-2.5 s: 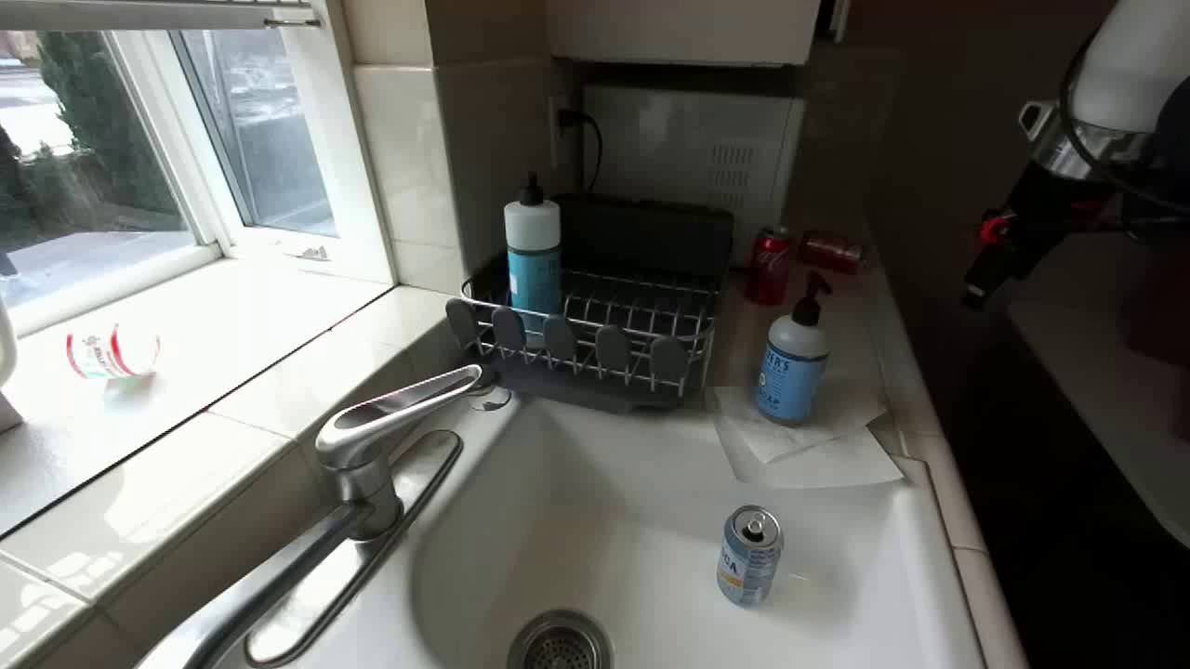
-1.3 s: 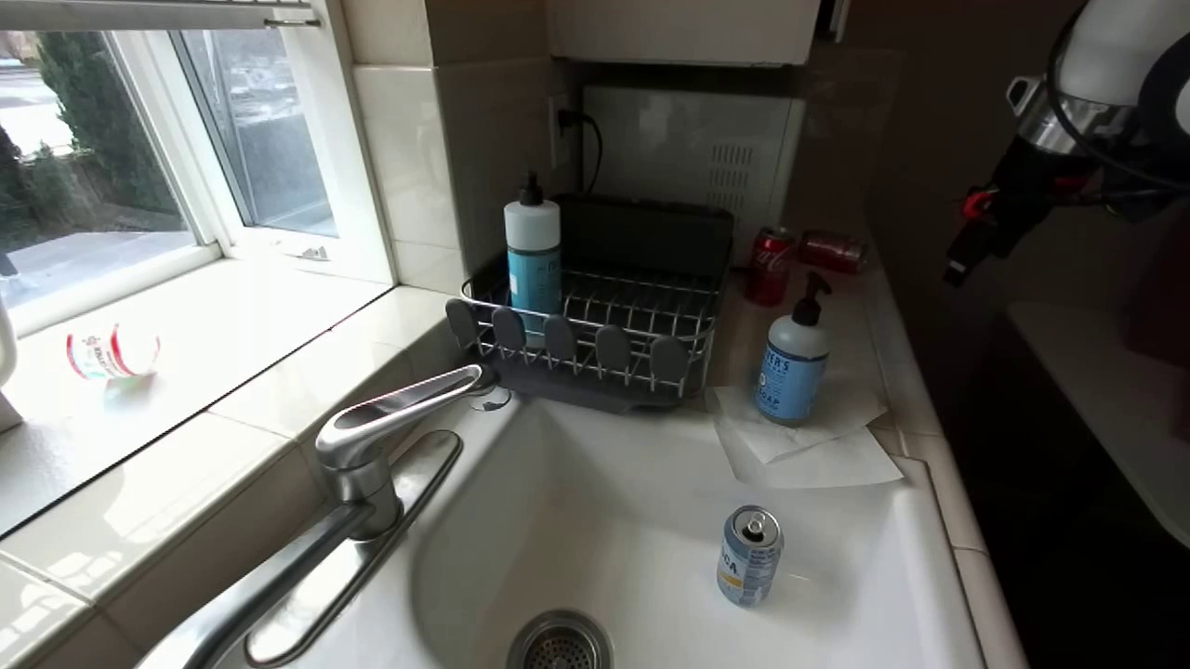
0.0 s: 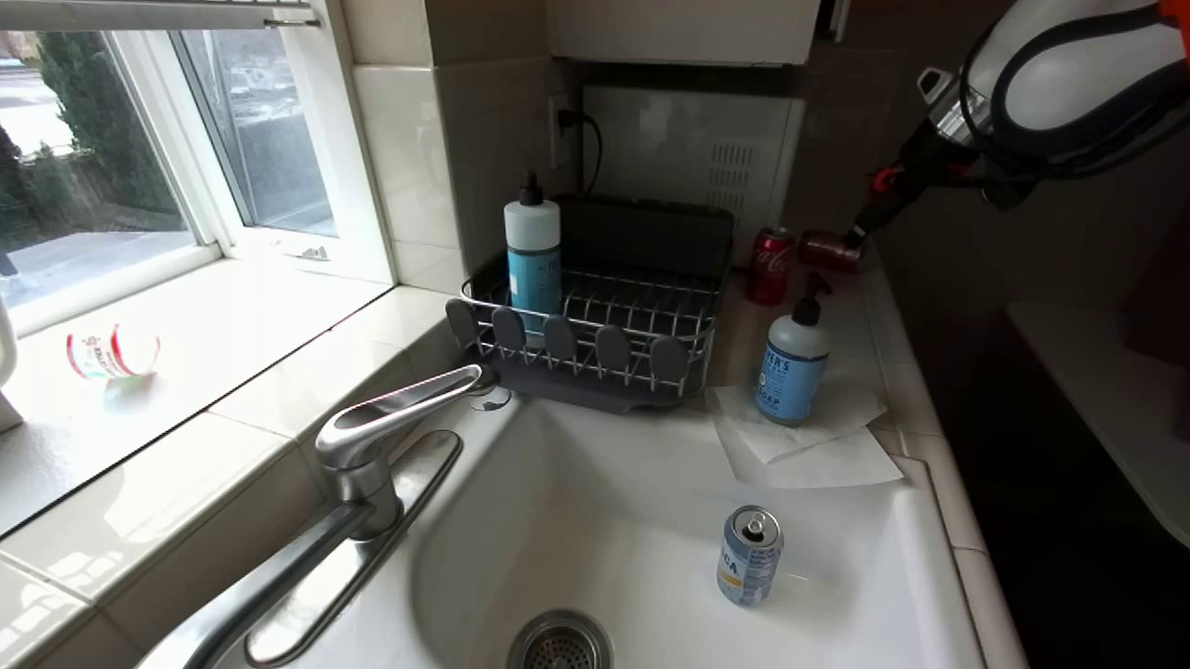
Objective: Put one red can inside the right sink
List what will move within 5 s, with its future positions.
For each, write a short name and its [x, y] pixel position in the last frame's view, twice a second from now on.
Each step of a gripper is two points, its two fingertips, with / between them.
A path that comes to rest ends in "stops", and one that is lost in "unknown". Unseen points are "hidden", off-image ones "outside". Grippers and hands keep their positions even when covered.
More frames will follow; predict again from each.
red Coca-Cola can: [768, 266] [768, 266] [768, 266] [768, 266] [768, 266] [768, 266] [767, 266] [766, 266] [771, 269] [782, 276] [828, 281]
gripper: [876, 226]/[850, 247] [871, 223]/[845, 245] [841, 227]/[812, 241] [817, 237]/[789, 246] [800, 242]/[774, 254] [789, 243]/[765, 255] [780, 246]/[760, 259] [773, 249]/[757, 261] [773, 247]/[758, 260] [786, 251]/[767, 262] [842, 259]/[818, 268]

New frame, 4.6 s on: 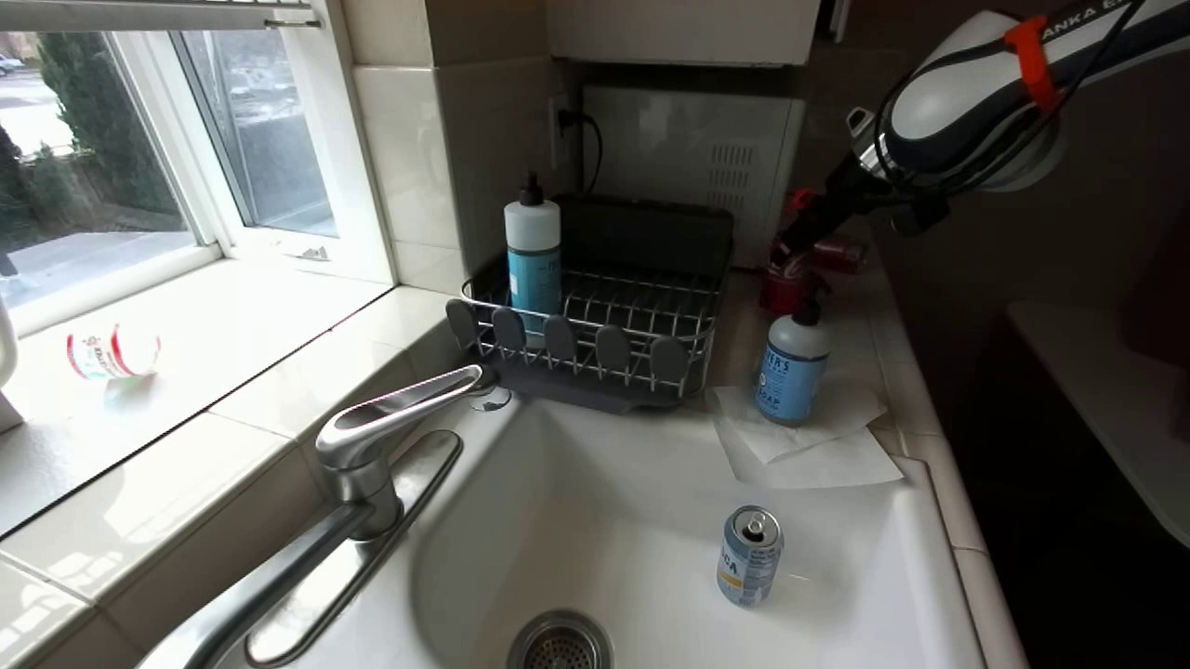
red Coca-Cola can: [785, 277] [839, 282] [887, 281] [917, 308] [922, 353] [802, 393] [757, 410] [753, 410] [703, 449] [647, 491] [622, 513]
gripper: [794, 254]/[775, 265] [854, 259]/[829, 268] [907, 253]/[879, 264] [924, 273]/[908, 289] [908, 312]/[919, 337] [789, 350]/[801, 383] [744, 362]/[751, 395] [745, 361]/[752, 394] [681, 415]/[691, 454] [638, 442]/[623, 481] [612, 472]/[581, 515]

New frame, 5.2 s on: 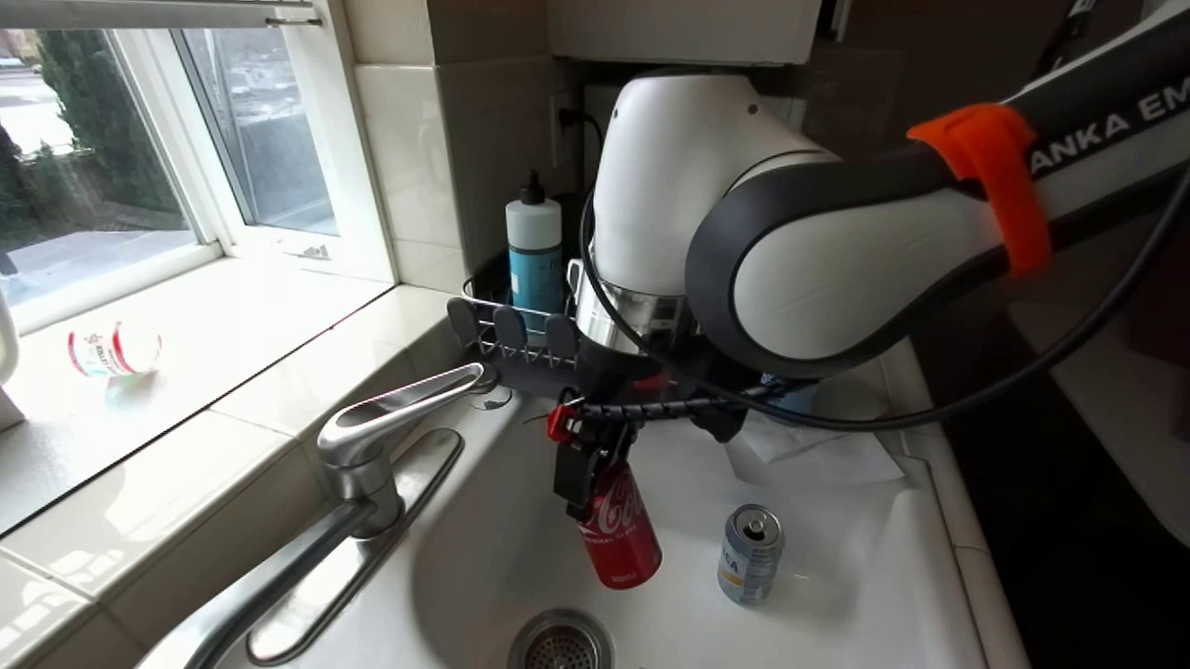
red Coca-Cola can: [612, 522] [618, 517] [597, 526] [596, 529] [594, 533] [589, 542] [584, 552] stops
gripper: [610, 471]/[580, 514] [615, 466]/[586, 509] [597, 478]/[571, 522] [605, 488]/[584, 534] [592, 496]/[576, 544] [585, 513]/[569, 563] [593, 512]/[570, 576] [639, 521]/[603, 590] [707, 523]/[661, 602] [913, 491]/[893, 617] outside

